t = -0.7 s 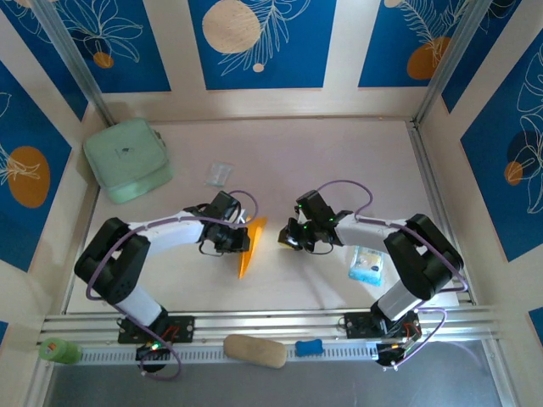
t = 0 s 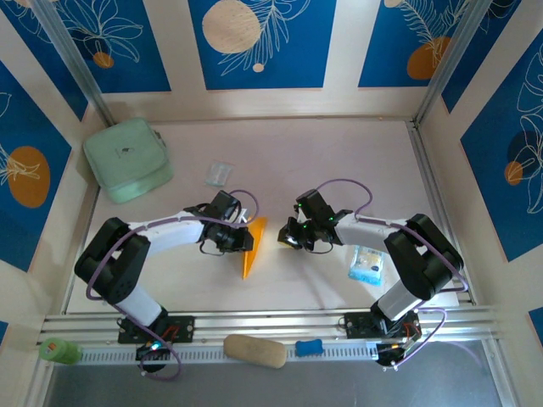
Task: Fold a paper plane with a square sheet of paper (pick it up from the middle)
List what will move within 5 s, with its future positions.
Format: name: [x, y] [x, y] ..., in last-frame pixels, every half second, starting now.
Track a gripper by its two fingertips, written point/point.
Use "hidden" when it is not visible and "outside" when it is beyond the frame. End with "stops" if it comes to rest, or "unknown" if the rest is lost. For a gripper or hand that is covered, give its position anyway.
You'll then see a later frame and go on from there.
robot's left gripper: [248, 249]/[251, 249] [249, 247]/[249, 247] [248, 248]/[248, 248] [248, 247]/[249, 247] [244, 245]/[252, 245] [243, 239]/[253, 240] [244, 246]/[254, 247] [246, 254]/[254, 255] [251, 254]/[253, 254] [248, 242]/[248, 242] [247, 243]/[251, 244]
robot's right gripper: [281, 240]/[282, 241] [278, 239]/[281, 240] [257, 230]/[264, 234] [260, 239]/[263, 240] [262, 240]/[262, 240] [262, 240]/[262, 240] [263, 240]/[263, 240] [263, 241]/[263, 241] [263, 240]/[264, 240] [283, 232]/[286, 234] [287, 236]/[291, 238]

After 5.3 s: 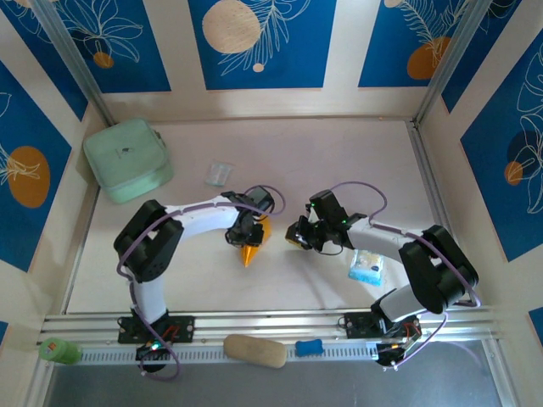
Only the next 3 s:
robot's left gripper: [247, 243]/[253, 244] [246, 244]/[257, 244] [243, 241]/[256, 240] [231, 225]/[246, 224] [150, 206]/[177, 200] [156, 203]/[183, 202] [158, 196]/[188, 197]
robot's right gripper: [288, 238]/[291, 240] [289, 239]/[292, 241] [299, 231]/[304, 234] [323, 213]/[336, 219] [348, 204]/[368, 205] [348, 194]/[375, 195] [347, 190]/[375, 191]

